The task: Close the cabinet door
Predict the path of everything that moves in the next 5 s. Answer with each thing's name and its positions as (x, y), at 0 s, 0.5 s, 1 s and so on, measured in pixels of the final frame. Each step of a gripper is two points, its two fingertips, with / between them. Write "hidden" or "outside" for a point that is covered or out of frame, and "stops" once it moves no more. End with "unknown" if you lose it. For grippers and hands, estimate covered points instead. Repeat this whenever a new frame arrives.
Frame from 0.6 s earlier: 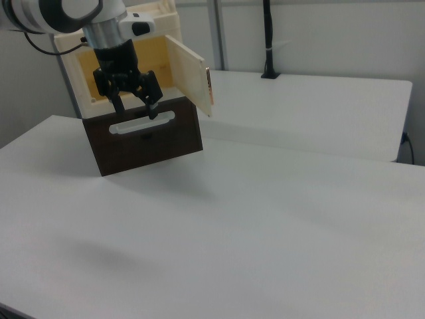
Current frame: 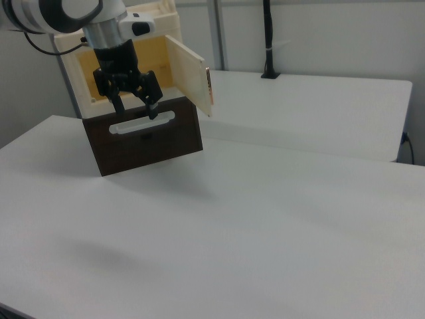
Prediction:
cream cabinet door with orange handle: (189, 74) (189, 74) (189, 74) (189, 74) (189, 74) (189, 74) (189, 74) (187, 75) (181, 79) (163, 80) (141, 77)
gripper: (154, 118)/(123, 113) (154, 118)/(123, 113) (154, 118)/(124, 114) (155, 112)/(139, 109) (180, 86)/(179, 85) (209, 59)/(209, 59) (222, 55)/(222, 55) (215, 56)/(215, 56) (197, 58)/(197, 57) (167, 64)/(167, 64) (140, 66)/(139, 66)

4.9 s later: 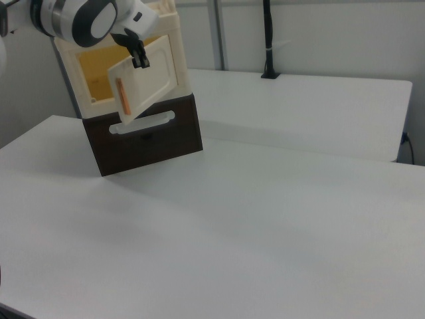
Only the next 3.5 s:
cream cabinet door with orange handle: (143, 78) (136, 75) (129, 71) stops
gripper: (147, 66)/(147, 66) (126, 69)/(126, 69) (114, 59)/(114, 59) (115, 56)/(115, 56) (121, 65)/(121, 65) (124, 100)/(123, 99) (135, 111)/(118, 104) (154, 109)/(127, 103)

